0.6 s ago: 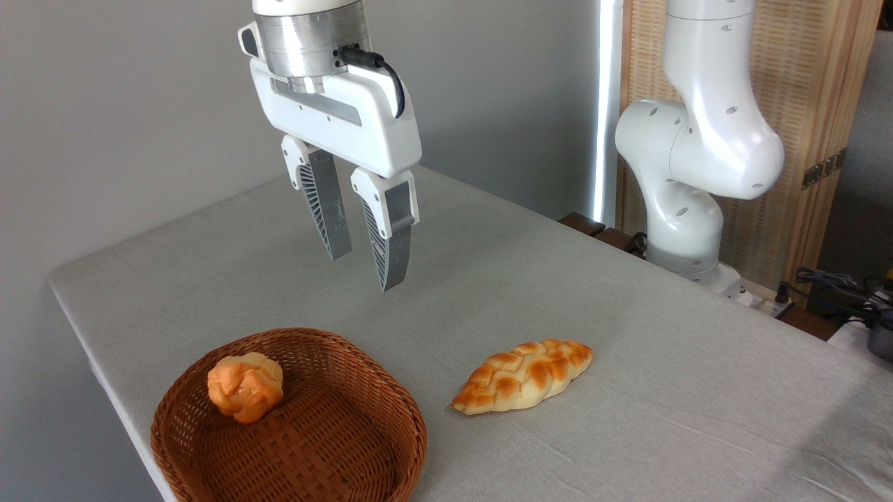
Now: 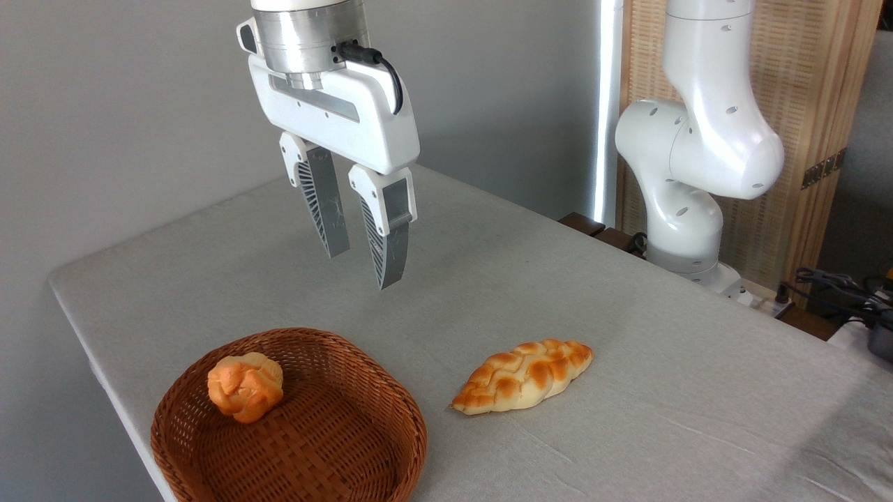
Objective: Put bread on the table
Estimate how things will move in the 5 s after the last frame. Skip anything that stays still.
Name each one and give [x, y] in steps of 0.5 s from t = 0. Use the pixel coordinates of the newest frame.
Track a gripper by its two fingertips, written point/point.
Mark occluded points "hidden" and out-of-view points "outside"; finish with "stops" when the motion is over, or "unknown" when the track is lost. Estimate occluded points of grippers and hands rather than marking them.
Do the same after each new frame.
round knotted bread roll: [246, 386] [246, 386] [246, 386] [246, 385] [248, 381] [248, 377] [248, 379] [248, 379] [275, 354] [387, 291] [438, 319]
robot gripper: [389, 286]/[338, 254] [332, 321]/[297, 288] [276, 357]/[257, 322] [244, 383]/[238, 349] [250, 390]/[247, 362] [248, 383]/[247, 364] [243, 374]/[241, 354] [243, 374]/[241, 356] [268, 342]/[267, 328] [375, 281]/[373, 269] [424, 311]/[420, 297]

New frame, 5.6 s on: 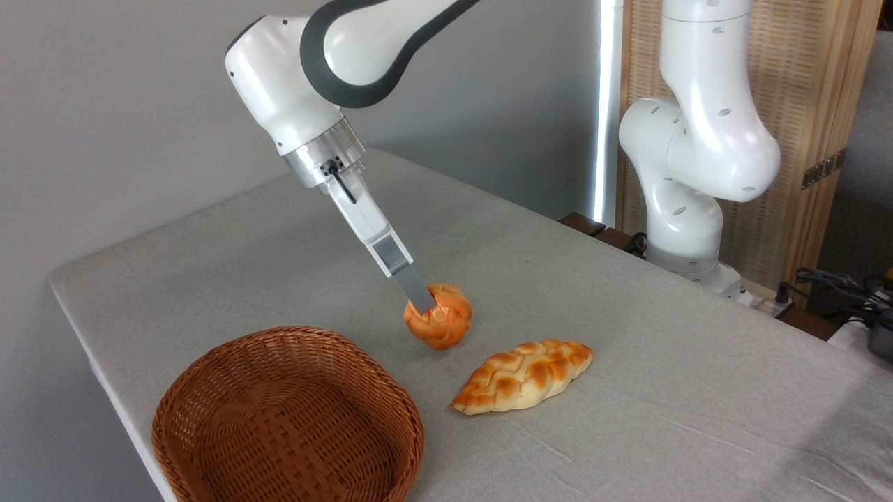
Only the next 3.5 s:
round knotted bread roll: [438, 315] [428, 297] [440, 296] stops
robot gripper: [426, 310]/[420, 294] [418, 291]/[406, 278] [404, 271]/[376, 254] [374, 262]/[333, 243] [369, 256]/[322, 235] [372, 251]/[320, 226] [379, 253]/[327, 227] [386, 258]/[336, 230]

